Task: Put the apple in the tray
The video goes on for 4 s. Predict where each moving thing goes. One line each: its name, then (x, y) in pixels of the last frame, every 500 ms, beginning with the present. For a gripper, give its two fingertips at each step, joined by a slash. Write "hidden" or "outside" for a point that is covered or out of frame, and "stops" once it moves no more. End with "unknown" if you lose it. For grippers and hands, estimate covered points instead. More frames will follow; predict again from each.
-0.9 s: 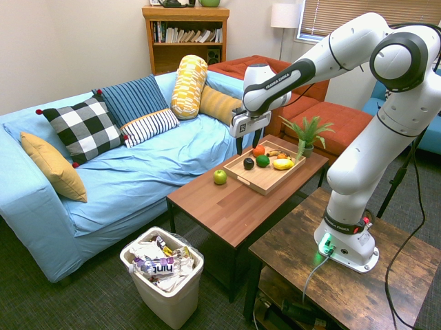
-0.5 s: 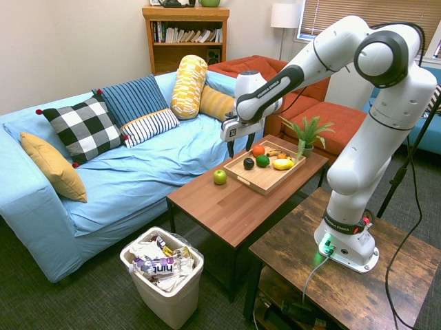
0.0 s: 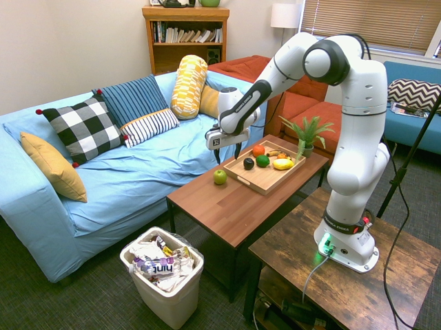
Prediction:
green apple: (220, 177) (220, 177) (220, 177) (220, 177) (227, 171) (236, 162) (253, 161) (264, 173) (265, 175)
robot gripper: (219, 164)/(236, 159) (212, 169)/(229, 165) (212, 175)/(228, 170) (212, 181)/(228, 176) (220, 175)/(235, 171) (229, 166)/(243, 162) (246, 164)/(260, 161) (257, 177)/(271, 174) (258, 179)/(272, 176)

